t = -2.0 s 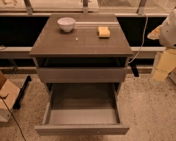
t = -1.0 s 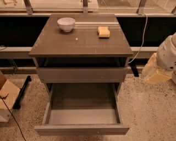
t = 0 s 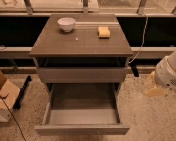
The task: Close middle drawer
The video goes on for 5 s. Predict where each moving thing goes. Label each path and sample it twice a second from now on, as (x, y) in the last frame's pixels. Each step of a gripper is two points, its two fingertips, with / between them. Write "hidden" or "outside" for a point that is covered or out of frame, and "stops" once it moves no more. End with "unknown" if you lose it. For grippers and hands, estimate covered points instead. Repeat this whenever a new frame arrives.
robot gripper with yellow fingers: (143, 89)/(144, 93) (140, 96)/(141, 100) (134, 106)/(136, 110) (131, 112)/(133, 116) (129, 118)/(130, 121) (125, 123)/(127, 126) (120, 125)/(122, 129) (118, 126)/(119, 130) (115, 127)/(116, 130) (114, 128)/(115, 131) (113, 130)/(114, 133)

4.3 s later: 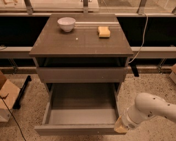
gray wooden drawer: (82, 108) (82, 108) (82, 108) (82, 108) (82, 108) (82, 108) (82, 106) (82, 103) (82, 101) (82, 99) (83, 96)
robot gripper with yellow fingers: (114, 127)/(115, 131) (114, 129)/(115, 133) (113, 131)/(114, 134) (112, 132)/(113, 135) (111, 132)/(112, 135) (111, 131)/(112, 134) (110, 128)/(112, 132) (109, 124)/(110, 127) (108, 120)/(109, 123) (106, 119)/(107, 122) (103, 115)/(104, 118)

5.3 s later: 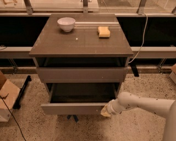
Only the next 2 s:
gray wooden drawer: (83, 93) (83, 91) (83, 89) (83, 86) (83, 82)
robot gripper with yellow fingers: (101, 112)/(102, 115) (100, 108)/(101, 111) (99, 105)/(101, 108) (100, 101)/(100, 108) (103, 92)/(99, 114)

